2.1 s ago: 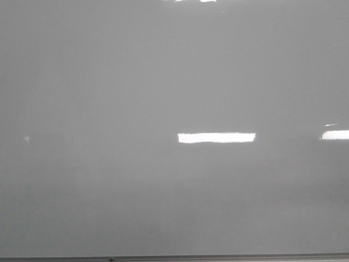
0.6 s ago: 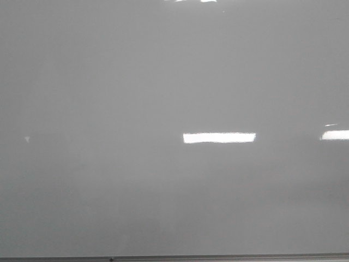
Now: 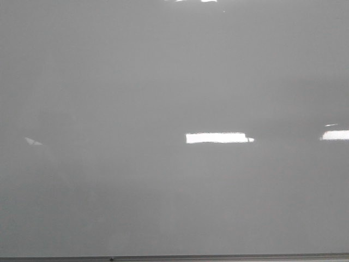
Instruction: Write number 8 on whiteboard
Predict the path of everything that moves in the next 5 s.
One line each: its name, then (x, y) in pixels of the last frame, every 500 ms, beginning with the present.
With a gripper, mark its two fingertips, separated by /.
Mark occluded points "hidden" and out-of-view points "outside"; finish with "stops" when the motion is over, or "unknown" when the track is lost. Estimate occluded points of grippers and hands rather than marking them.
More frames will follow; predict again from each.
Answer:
black-capped whiteboard marker with taped red piece: hidden hidden hidden hidden hidden hidden (88, 101) (107, 117) (107, 117) (154, 102) (184, 73)
robot's left gripper: outside outside outside outside/(1, 113) outside (13, 124)/(19, 125) (96, 127)/(94, 133) (105, 133)/(103, 140) (107, 133)/(104, 140) (111, 106)/(109, 130) outside
robot's right gripper: outside outside outside outside outside outside (332, 53)/(335, 50) (141, 82)/(159, 75) (125, 103)/(133, 100) (157, 89)/(163, 88) (215, 47)/(222, 50)

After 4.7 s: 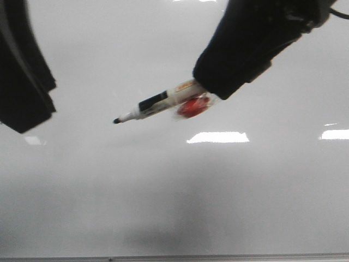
black-capped whiteboard marker with taped red piece: (184, 93) (183, 60) (166, 58) (187, 105) (164, 135) (161, 98) (173, 54) (104, 42) (35, 30) (4, 27) (3, 30)
robot's left gripper: (63, 81)/(64, 95) outside outside outside outside outside outside outside (39, 31)/(28, 53) (39, 37)/(35, 46) (32, 48)/(28, 55)
robot's right gripper: (214, 74)/(218, 74) (200, 53)/(208, 56) (175, 56)/(184, 58) (196, 94)/(204, 96) (177, 139)/(186, 138) (174, 99)/(184, 101) (176, 51)/(185, 53) outside (57, 13)/(56, 0) (18, 11)/outside (16, 11)/outside

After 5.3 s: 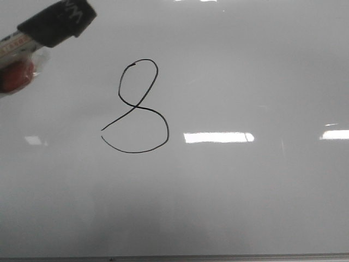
robot's left gripper: (22, 75)/(23, 81) outside outside outside outside outside outside/(3, 119) outside outside outside outside

